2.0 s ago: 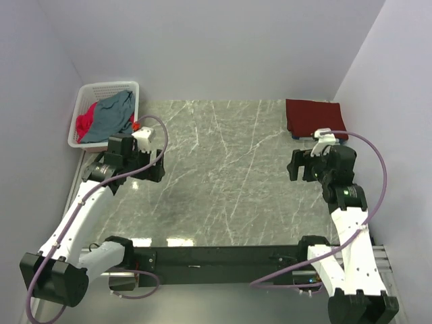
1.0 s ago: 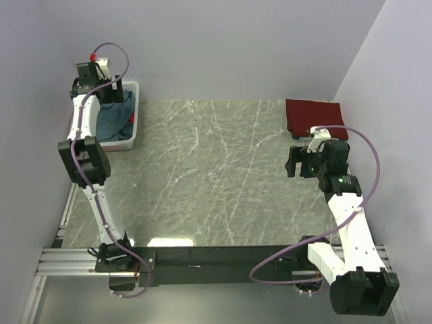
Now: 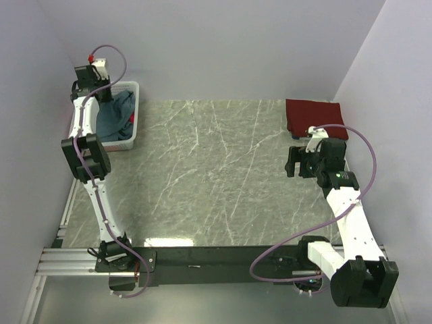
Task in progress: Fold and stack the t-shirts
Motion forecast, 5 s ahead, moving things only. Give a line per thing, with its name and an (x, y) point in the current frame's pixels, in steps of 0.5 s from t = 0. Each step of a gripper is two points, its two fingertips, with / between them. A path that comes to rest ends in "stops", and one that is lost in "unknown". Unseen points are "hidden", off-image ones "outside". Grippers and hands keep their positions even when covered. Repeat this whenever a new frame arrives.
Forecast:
blue-grey t-shirt: (112, 116) (112, 102) (133, 79) (168, 118) (202, 158) (219, 175) (221, 173) (224, 171) (229, 141) (235, 102) (239, 97)
robot's left gripper: (112, 96)/(112, 96) (102, 60)/(102, 60) (126, 9)/(126, 9) (159, 22)/(159, 22) (149, 133)/(166, 139) (173, 192)/(181, 209) (192, 194)/(197, 214) (198, 193)/(198, 193) (166, 134)/(166, 134) (167, 58)/(167, 58) (151, 51)/(151, 51)
robot's right gripper: (286, 167)/(306, 165) (286, 166)/(307, 164) (286, 165)/(306, 164) (287, 165)/(307, 163) (278, 171)/(297, 167) (260, 178)/(272, 175) (253, 171)/(262, 171) (268, 160)/(268, 160) (289, 127)/(289, 127) (314, 61)/(314, 61) (325, 65)/(325, 65)

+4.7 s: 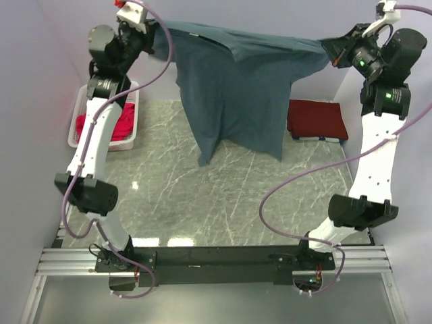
blue-grey t-shirt: (238, 84) (240, 109) (236, 118) (235, 111) (245, 77) (237, 124) (233, 153) (234, 157) stops
robot's left gripper: (156, 21)/(156, 21) (146, 74)/(146, 74) (120, 48)/(120, 48) (156, 35)/(156, 35) (150, 16)/(150, 16) (166, 156)/(166, 156) (153, 176)/(157, 187) (185, 180)/(187, 196) (201, 183)/(202, 198) (207, 188)/(205, 201) (207, 195)/(206, 198)
robot's right gripper: (325, 41)/(325, 41) (332, 81)/(332, 81) (354, 59)/(354, 59) (326, 48)/(326, 48) (339, 24)/(339, 24) (294, 148)/(294, 148) (293, 184)/(303, 181) (278, 182)/(280, 181) (278, 187)/(279, 187) stops

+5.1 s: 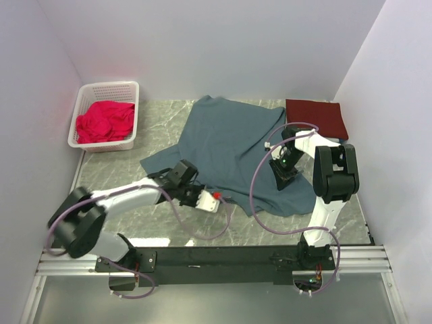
blue-grey t-shirt: (234, 158) (228, 171) (228, 175) (229, 176) (221, 177) (220, 178) (220, 179) (216, 176) (213, 172) (213, 174) (215, 178)
robot's left gripper: (201, 201)/(201, 201) (178, 216)/(168, 232) (179, 185)/(181, 197) (161, 181)/(169, 187) (151, 155)/(158, 157) (151, 142)/(161, 146) (164, 183)/(172, 190) (150, 154)/(160, 158) (159, 162)/(166, 173) (168, 203)/(170, 213) (155, 217)/(152, 226)
robot's right gripper: (279, 190)/(280, 189) (279, 181)/(283, 179) (272, 167)/(274, 166) (280, 182)/(281, 181) (266, 204)/(268, 202) (266, 177)/(268, 176) (279, 176)/(281, 175) (271, 207)/(273, 205) (271, 180)/(274, 178) (283, 185)/(285, 184) (291, 197)/(293, 195)

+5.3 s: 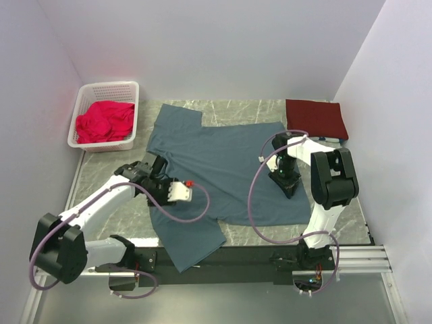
blue-grey t-shirt: (215, 180) (214, 182) (212, 184) (212, 187) (211, 188) (211, 188) (211, 188) (211, 188) (211, 188) (211, 188) (212, 184)
robot's left gripper: (166, 194)/(165, 205) (170, 200)/(168, 209) (161, 200)/(157, 211) (163, 186)/(165, 195) (157, 189)/(161, 202) (155, 122)/(168, 131) (152, 127)/(166, 133) (155, 122)/(168, 128) (156, 120)/(169, 124) (163, 121)/(167, 122) (165, 119)/(165, 119)
robot's right gripper: (289, 197)/(291, 196) (293, 192)/(295, 190) (293, 188)/(295, 187) (291, 189)/(293, 188) (288, 180)/(293, 177) (283, 138)/(290, 137) (279, 134)/(286, 134) (277, 132)/(285, 133) (274, 132)/(281, 132) (276, 132)/(276, 132) (279, 126)/(279, 126)

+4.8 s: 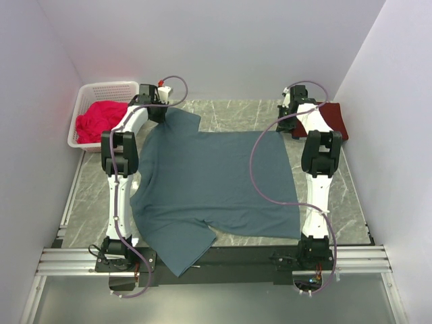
robot's left gripper: (165, 121)/(165, 121) (161, 107)/(161, 107) (157, 119)/(157, 119) (156, 141)/(156, 141) (157, 165)/(157, 165) (148, 146)/(159, 153) (147, 149)/(156, 153) (143, 158)/(149, 160) (145, 161)/(150, 163) (146, 164)/(150, 165) (145, 160)/(148, 161)
robot's right gripper: (277, 131)/(277, 131) (284, 111)/(284, 111) (288, 119)/(288, 119) (287, 140)/(287, 140) (290, 148)/(290, 148) (286, 151)/(291, 151) (285, 149)/(286, 149) (278, 149)/(279, 149) stops

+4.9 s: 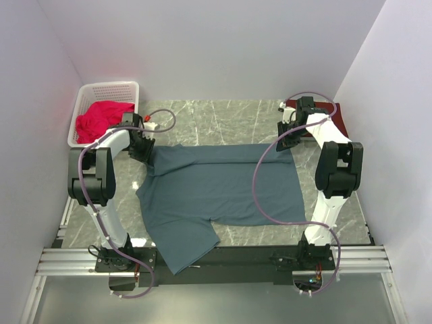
robot's left gripper: (144, 161)/(149, 163) (146, 156)/(146, 156) (160, 188)/(160, 188) (156, 193)/(158, 201) (189, 177)/(195, 187) (190, 173)/(195, 177) (192, 170)/(197, 174) (194, 172)/(194, 172) (196, 177)/(198, 179) (193, 186)/(199, 193) (162, 198)/(166, 207)
robot's right gripper: (277, 150)/(278, 150) (277, 149)/(278, 149) (278, 149)/(278, 149) (280, 154)/(281, 154) (283, 163)/(283, 163) stops

